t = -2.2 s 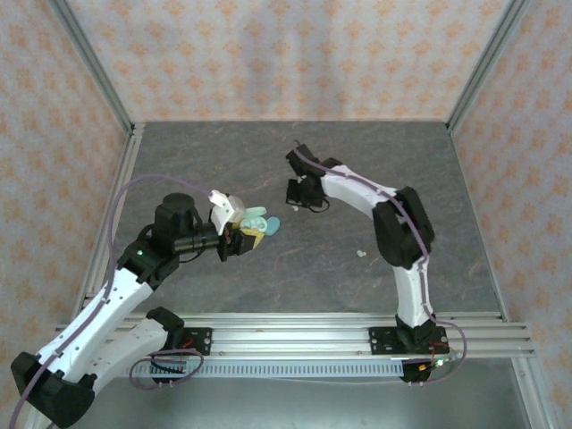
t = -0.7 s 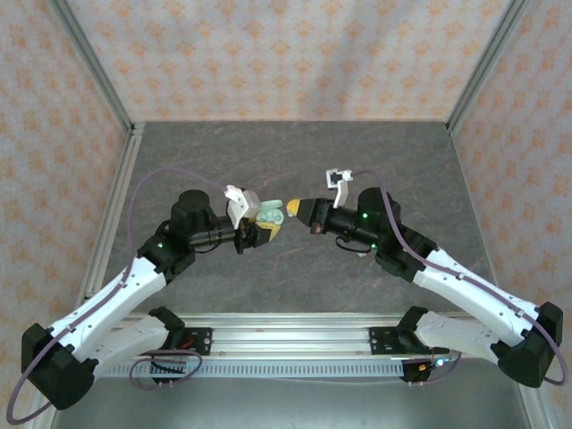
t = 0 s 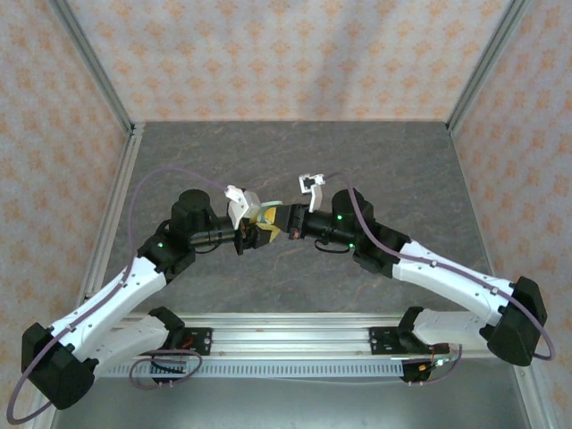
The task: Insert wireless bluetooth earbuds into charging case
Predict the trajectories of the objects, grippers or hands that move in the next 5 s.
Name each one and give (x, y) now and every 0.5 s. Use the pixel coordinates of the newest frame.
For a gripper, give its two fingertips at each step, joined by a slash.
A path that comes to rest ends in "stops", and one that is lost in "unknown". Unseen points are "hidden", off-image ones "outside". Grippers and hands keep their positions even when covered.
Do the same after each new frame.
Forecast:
right gripper: (265, 214)/(267, 221) (256, 214)/(259, 222) (255, 215)/(259, 218) (254, 215)/(259, 213) (255, 216)/(261, 211) (259, 218)/(266, 211) (265, 219)/(271, 213) (275, 220)/(279, 224) (280, 219)/(283, 227) (282, 216)/(285, 225) (284, 214)/(287, 224)

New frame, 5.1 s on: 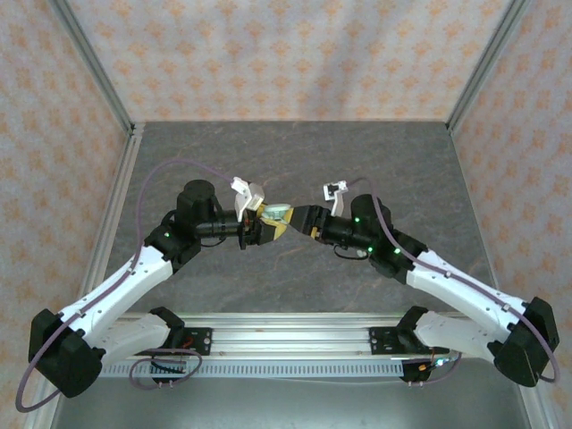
left gripper: (287, 226)/(269, 210) (286, 227)/(268, 210) (285, 229)/(268, 208) (285, 219)/(269, 200) (278, 207)/(267, 194) (270, 207)/(260, 201) (272, 227)/(258, 215) (274, 243)/(261, 219) (276, 240)/(264, 216) (278, 236)/(267, 214) (277, 232)/(265, 212)
right gripper: (284, 214)/(288, 223) (276, 210)/(282, 222) (276, 211)/(284, 222) (280, 212)/(285, 221) (281, 214)/(286, 222) (281, 217)/(286, 223) (278, 216)/(284, 223) (272, 213)/(281, 221) (272, 215)/(281, 224) stops

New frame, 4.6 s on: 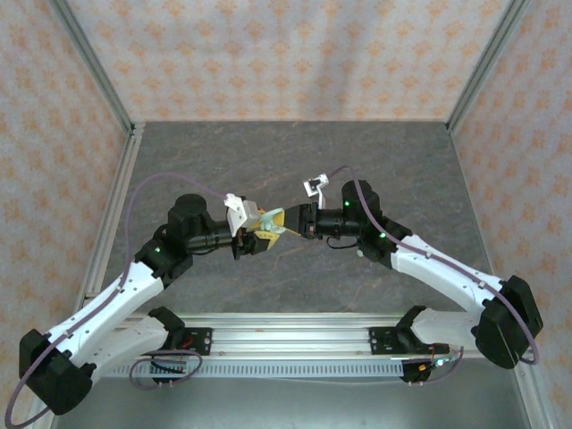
mint green charging case: (273, 221) (270, 219) (270, 215) (272, 208) stops
mint green earbud: (268, 224) (267, 223) (267, 220) (269, 212) stops
left gripper: (279, 235)/(267, 214) (277, 231)/(265, 211) (278, 232)/(266, 208) (277, 230)/(264, 205) (276, 223)/(263, 201) (279, 217)/(266, 197) (282, 216)/(267, 195) (281, 214)/(266, 198) (282, 218)/(266, 197) (280, 218)/(266, 199) (279, 218)/(266, 201)
right gripper: (273, 218)/(282, 227) (273, 218)/(280, 226) (273, 214)/(280, 223) (275, 206)/(282, 216) stops

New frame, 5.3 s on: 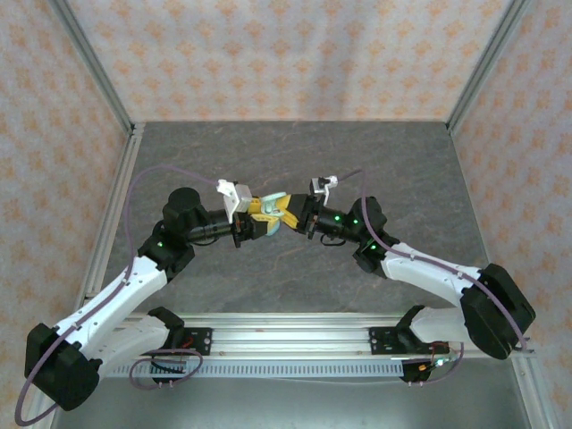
mint green charging case: (273, 204) (274, 207) (274, 210) (274, 211) (274, 213) stops
mint green earbud: (269, 207) (269, 211) (270, 215) (269, 217) (269, 218) stops
mint green earbud: hidden hidden (361, 254) (361, 254) (361, 254) (361, 254) (361, 254) (359, 252) (357, 249) hidden (282, 220)
left gripper: (279, 218)/(266, 203) (279, 222)/(267, 207) (279, 226)/(267, 212) (279, 227)/(267, 213) (278, 228)/(266, 214) stops
right gripper: (275, 202)/(281, 215) (282, 206)/(287, 217) (288, 210)/(294, 218) (329, 233)/(334, 239) (346, 250)/(356, 251) (351, 255)/(363, 254) (353, 254)/(363, 253) (354, 252)/(361, 251) (337, 237)/(342, 239) (305, 220)/(308, 224) (282, 218)/(284, 222)

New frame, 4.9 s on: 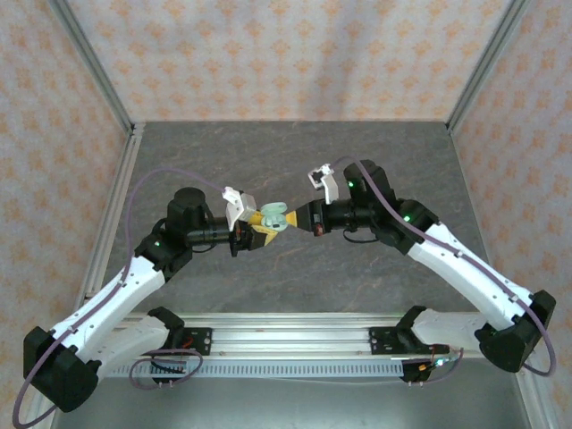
mint green charging case: (274, 217) (274, 217) (274, 217) (275, 218) (275, 219) (275, 220) (276, 215) (275, 211) (290, 213) (312, 219) (312, 228)
left gripper: (277, 232)/(266, 217) (277, 232)/(266, 217) (278, 232)/(266, 217) (278, 232)/(266, 217) (279, 232)/(267, 216) (279, 231)/(267, 214) (280, 226)/(268, 209) (280, 226)/(265, 204) (272, 226)/(255, 212) (261, 225)/(243, 227) (251, 223)/(227, 225)
right gripper: (285, 217)/(287, 222) (279, 218)/(281, 223) (283, 215)/(286, 221) (287, 213)/(293, 221) (283, 212)/(298, 222) (279, 211)/(302, 224) (276, 206)/(294, 221) (273, 202)/(287, 215) (289, 205)/(300, 216) (311, 211)/(321, 222) (314, 215)/(328, 225)

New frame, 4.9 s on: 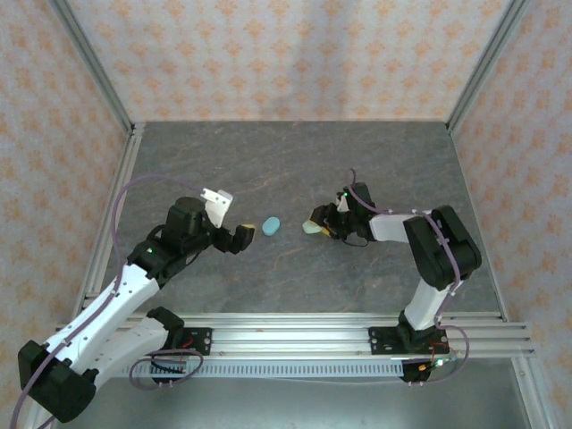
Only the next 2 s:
left gripper: (256, 226)/(234, 229) (231, 210)/(198, 210) (196, 213)/(148, 220) (196, 210)/(152, 218) (210, 199)/(166, 201)
right gripper: (309, 220)/(321, 230) (334, 197)/(354, 206) (375, 202)/(424, 207) (388, 199)/(430, 211) (391, 192)/(432, 206)

